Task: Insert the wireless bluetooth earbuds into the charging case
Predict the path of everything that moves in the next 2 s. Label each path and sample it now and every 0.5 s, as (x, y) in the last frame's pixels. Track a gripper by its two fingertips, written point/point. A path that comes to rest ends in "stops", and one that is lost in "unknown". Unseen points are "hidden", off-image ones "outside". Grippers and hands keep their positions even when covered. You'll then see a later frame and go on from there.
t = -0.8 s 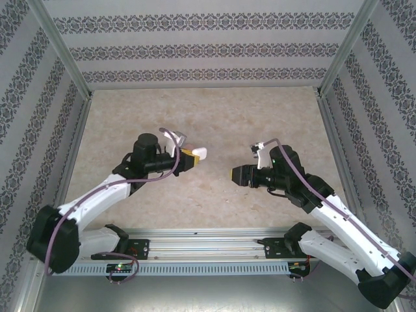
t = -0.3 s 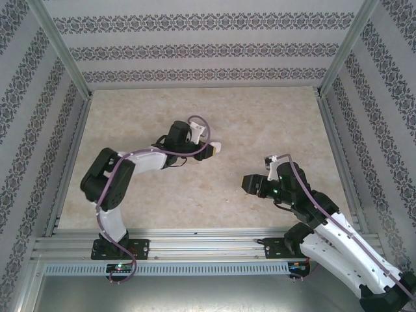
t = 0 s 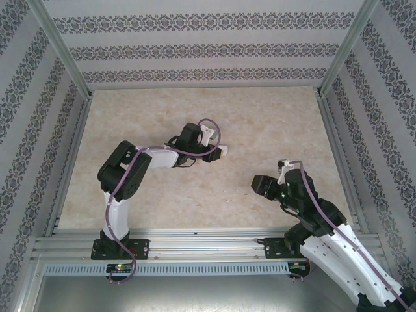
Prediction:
robot's left gripper: (219, 152)/(220, 152) (216, 149)/(222, 152) (205, 131)/(215, 139) (149, 126)/(171, 135) (121, 141)/(144, 144)
robot's right gripper: (253, 179)/(264, 182) (267, 174)/(284, 179) (279, 161)/(302, 169) (285, 154)/(309, 163) (280, 151)/(304, 155)

